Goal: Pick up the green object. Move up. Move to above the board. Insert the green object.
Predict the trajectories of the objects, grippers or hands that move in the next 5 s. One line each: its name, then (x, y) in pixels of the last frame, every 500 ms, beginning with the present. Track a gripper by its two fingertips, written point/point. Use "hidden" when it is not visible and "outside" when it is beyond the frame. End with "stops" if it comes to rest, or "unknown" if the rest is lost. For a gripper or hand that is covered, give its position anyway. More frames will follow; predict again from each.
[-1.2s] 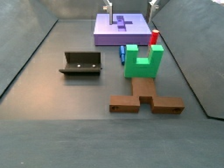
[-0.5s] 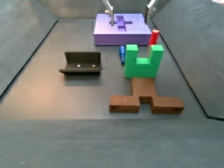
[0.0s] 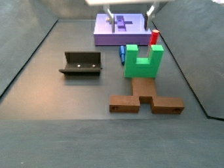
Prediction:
green U-shaped block: (143, 62) (143, 62) (143, 62) (142, 62) (141, 61) (142, 60) (142, 60) (143, 54) (145, 39) hidden hidden
gripper: (113, 30)/(144, 28) (110, 49)/(138, 47) (115, 57)/(143, 56) (115, 58)/(142, 56) (122, 59)/(134, 58) (121, 58)/(134, 57) (123, 58)/(135, 57) (124, 59)/(136, 58) (124, 38)/(138, 37) outside outside

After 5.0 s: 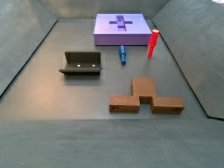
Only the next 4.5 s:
green U-shaped block: hidden hidden hidden hidden hidden (121, 1) (115, 6) (120, 9) (119, 11) (119, 11)
gripper: outside outside outside outside outside outside (100, 2)/(109, 2) (107, 5)/(116, 5) (105, 7)/(114, 7) (105, 7)/(114, 7)

